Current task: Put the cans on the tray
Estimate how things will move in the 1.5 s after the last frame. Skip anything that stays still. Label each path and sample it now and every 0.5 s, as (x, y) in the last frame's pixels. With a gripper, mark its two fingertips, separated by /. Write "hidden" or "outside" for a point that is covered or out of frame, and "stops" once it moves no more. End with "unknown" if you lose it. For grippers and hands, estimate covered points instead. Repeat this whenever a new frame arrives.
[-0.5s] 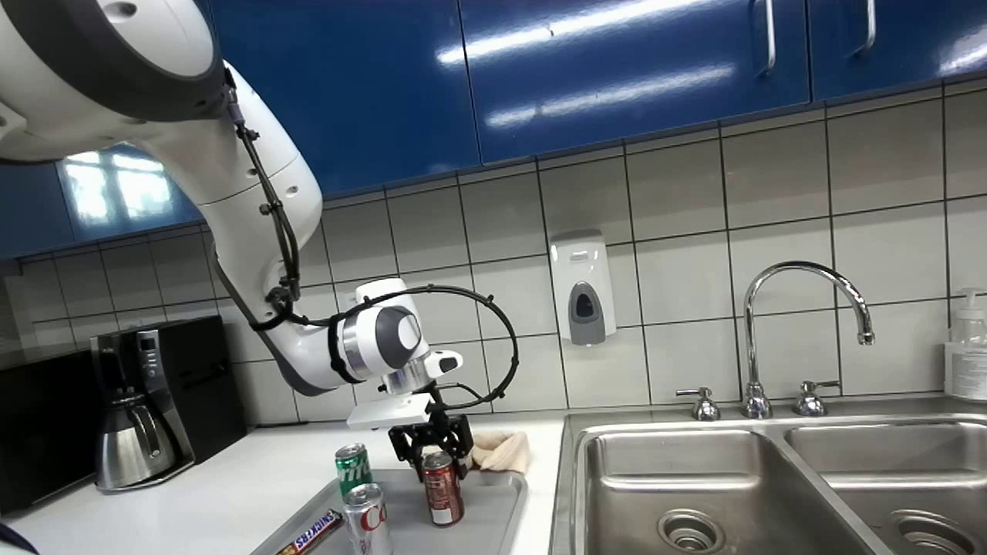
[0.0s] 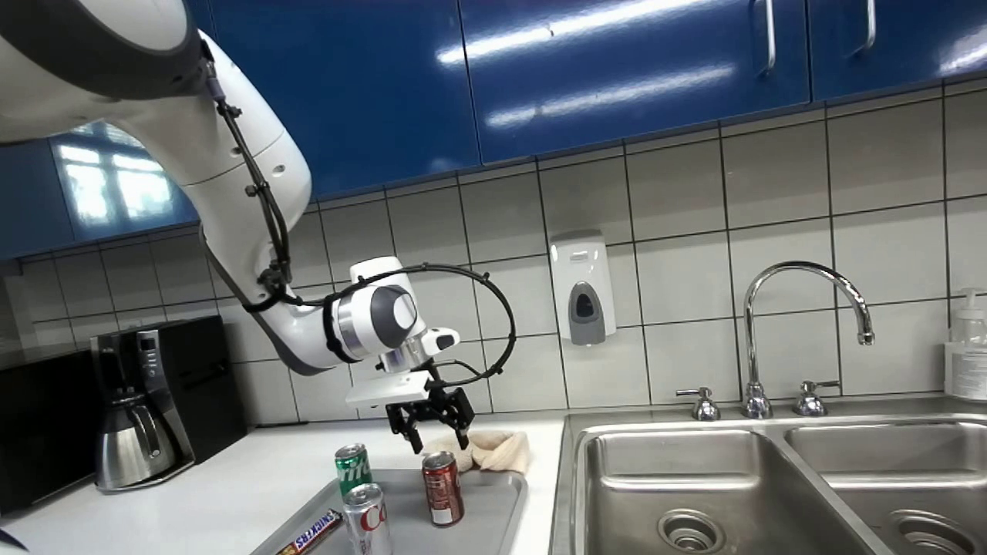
gripper: (465, 447)/(421, 453) (464, 417)/(421, 423) (462, 415)/(416, 422) (450, 430)/(402, 435)

